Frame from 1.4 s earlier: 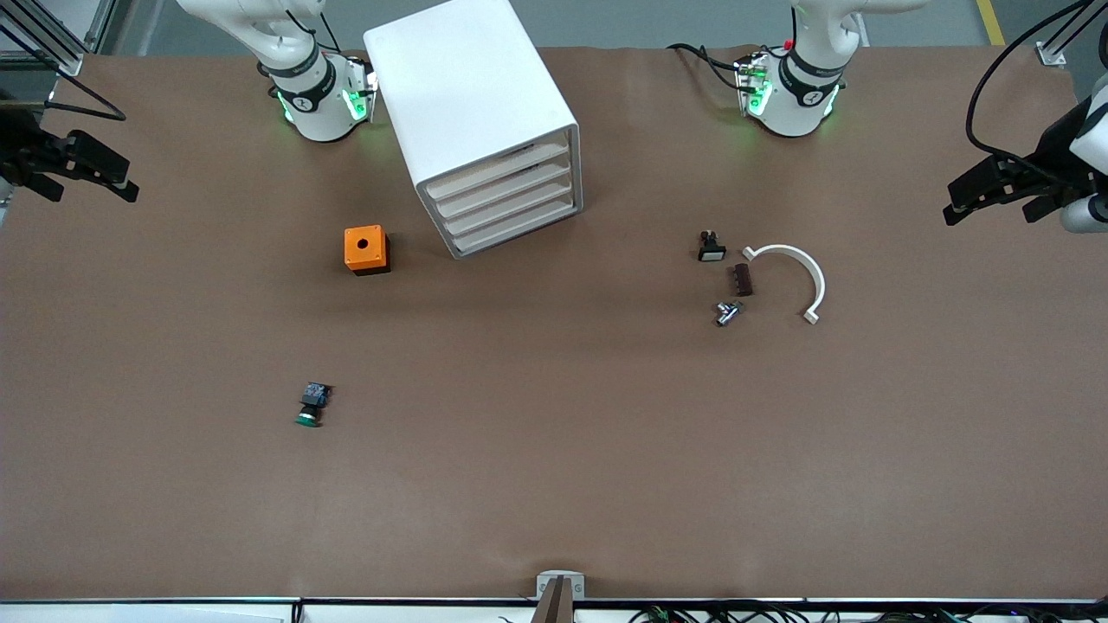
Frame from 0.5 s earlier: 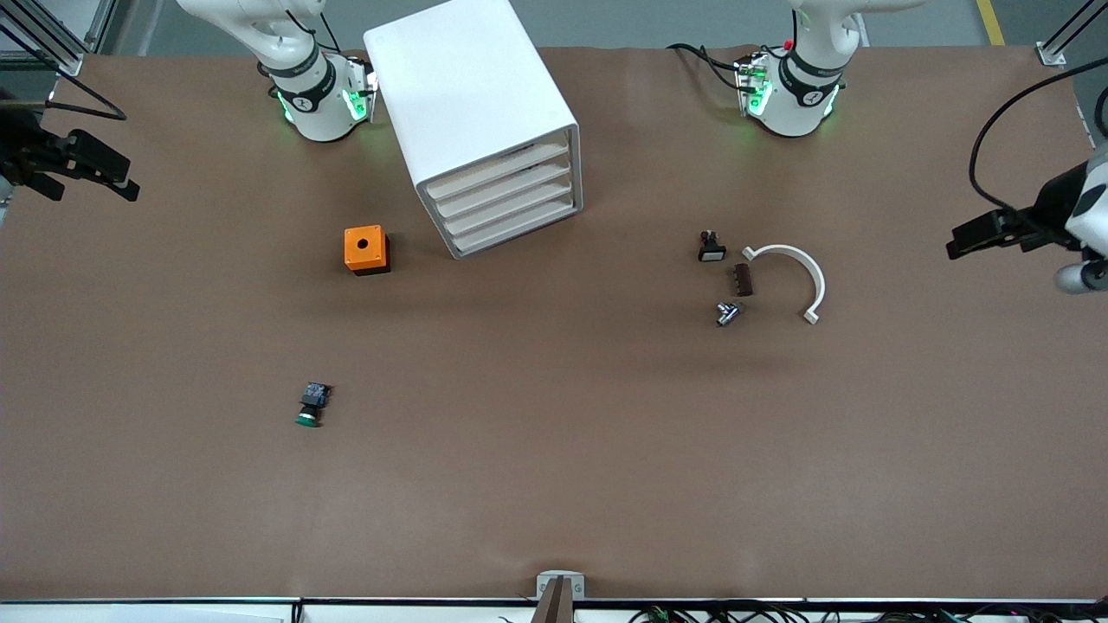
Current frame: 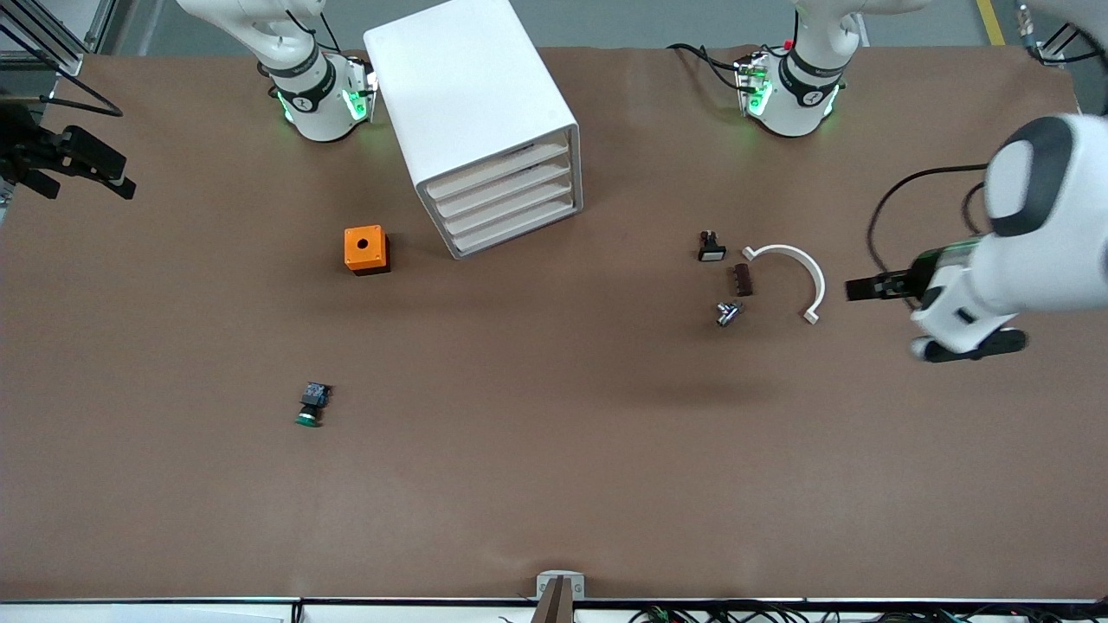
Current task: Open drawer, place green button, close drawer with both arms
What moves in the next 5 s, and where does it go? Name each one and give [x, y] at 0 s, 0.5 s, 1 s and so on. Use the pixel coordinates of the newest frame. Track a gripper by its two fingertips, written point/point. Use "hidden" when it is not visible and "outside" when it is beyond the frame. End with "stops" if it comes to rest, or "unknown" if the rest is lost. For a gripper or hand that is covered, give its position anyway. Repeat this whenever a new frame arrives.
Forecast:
white drawer: [490, 182] [490, 182] [490, 182] [490, 182] [490, 182] [490, 182] [490, 182] [490, 182] [495, 190] [503, 201] [510, 213]
robot's left gripper: [851, 291]/[909, 282] [693, 291]/[743, 269] [599, 285]/[630, 246] [564, 270]/[576, 227] [547, 256]/[549, 218] [533, 231]/[534, 203] [529, 217]/[529, 193] [530, 199]/[530, 183] [532, 192]/[532, 185] [538, 205]/[538, 200] [555, 233]/[555, 229]
robot's right gripper: [62, 193]/[132, 193] [80, 202]/[147, 201] [91, 226]/[157, 221] [96, 254]/[157, 253] [110, 291]/[168, 294] [175, 335]/[229, 341] [214, 363]/[262, 370] [245, 377]/[291, 385] [261, 388]/[306, 397] [285, 392]/[328, 403] [292, 392]/[334, 403]

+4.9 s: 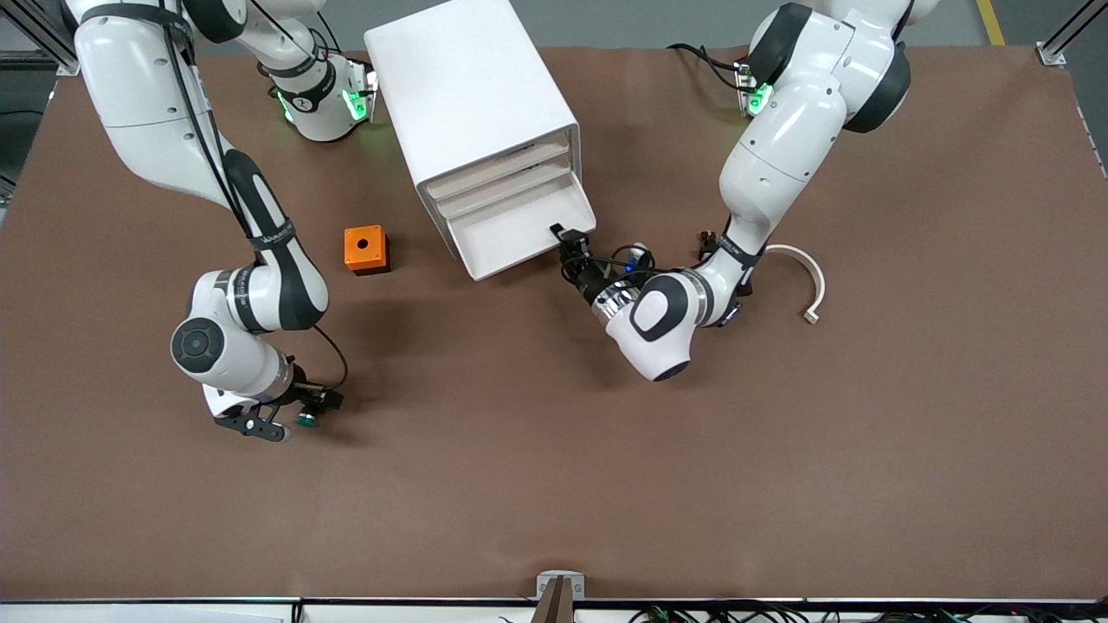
green push button: [313, 405] [312, 403] [311, 401] [302, 394] [301, 354] [349, 288] [428, 249] [492, 242] [528, 236] [547, 226] [552, 228]
white drawer: [509, 211] [514, 221] [520, 231] stops
robot's left gripper: [553, 230]/[553, 226] [568, 250]/[568, 245] [575, 260]/[575, 250] [582, 297]/[596, 261] [594, 336]/[619, 294] [612, 374]/[640, 337] [612, 391]/[648, 361] [607, 387]/[647, 361] [598, 380]/[638, 354] stops
robot's right gripper: [292, 392]/[333, 404] [303, 394]/[329, 401] [307, 395]/[326, 401] [300, 380]/[318, 387] [306, 335]/[324, 346] [348, 268]/[364, 282] [440, 231]/[454, 247] [503, 230]/[515, 246] [536, 222]/[547, 238] [559, 210]/[569, 226] [559, 213]/[568, 228]

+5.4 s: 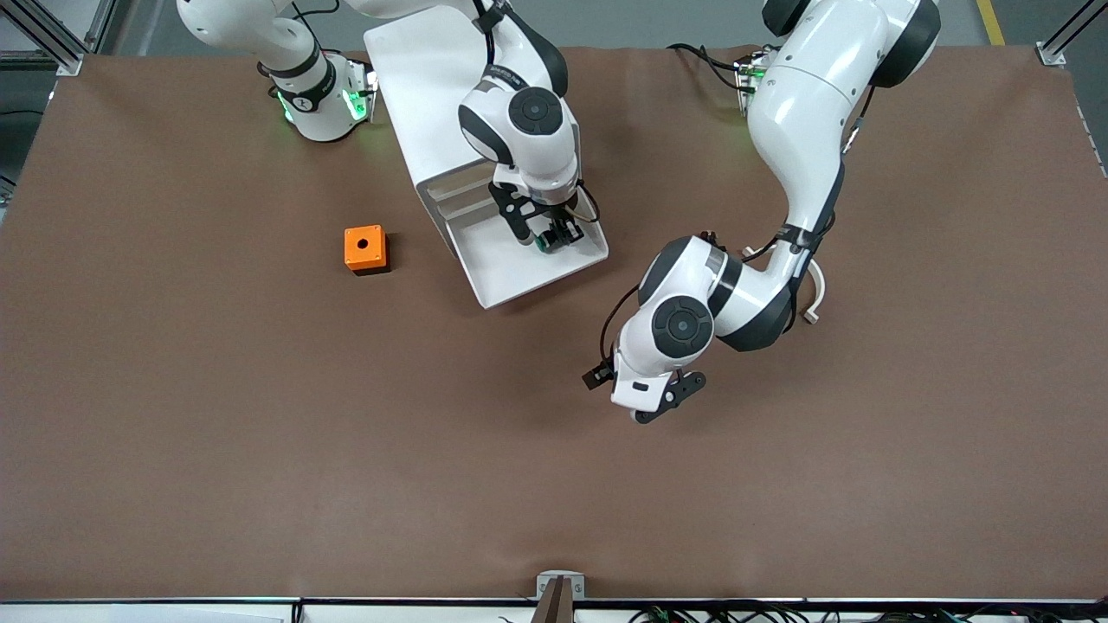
white drawer: [523, 237] [523, 237] [523, 237] [523, 237] [523, 237] [523, 237] [523, 237] [520, 232] [508, 211] [499, 196] [493, 187]
robot's left gripper: [597, 376]/[637, 351] [597, 376]/[637, 351] [596, 378]/[637, 352] [596, 378]/[636, 352] [588, 372]/[629, 348] [577, 355]/[618, 333] [546, 327]/[588, 307] [523, 301]/[564, 282] [504, 274]/[546, 258] [489, 250]/[530, 233] [478, 233]/[517, 215]
robot's right gripper: [558, 223]/[568, 239] [552, 231]/[562, 246] [549, 222]/[569, 254] [542, 224]/[571, 258] [506, 251]/[543, 281] [424, 268]/[469, 293] [301, 275]/[356, 291] [202, 265]/[260, 271] [138, 254]/[198, 254] [118, 239]/[180, 240] [116, 240]/[179, 240]

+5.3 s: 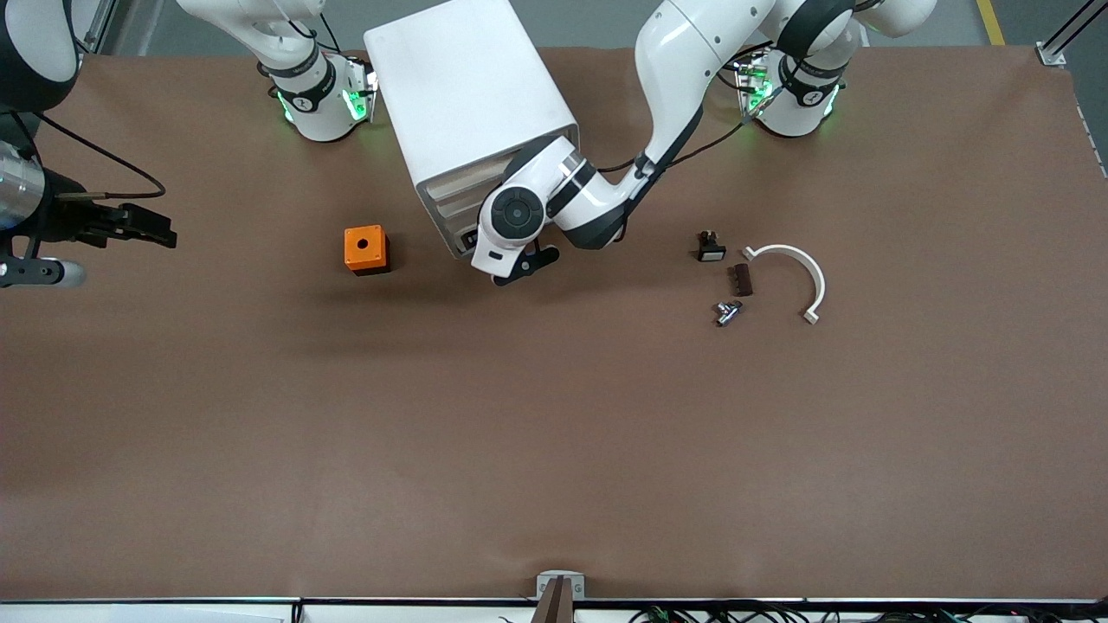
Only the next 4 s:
robot's left gripper: [478, 238]/[518, 219] [531, 259]/[579, 237] [693, 236]/[751, 216] [854, 224]/[919, 210] [912, 232]/[978, 224] [900, 236]/[962, 229] [936, 204]/[1005, 197] [951, 184]/[1024, 178] [951, 185]/[1023, 179]
robot's right gripper: [109, 241]/[173, 241] [89, 241]/[156, 242] [73, 227]/[141, 228] [61, 212]/[130, 215] [61, 202]/[130, 204] [56, 198]/[126, 200] [52, 202]/[122, 204] [51, 199]/[122, 201] [37, 210]/[110, 211]

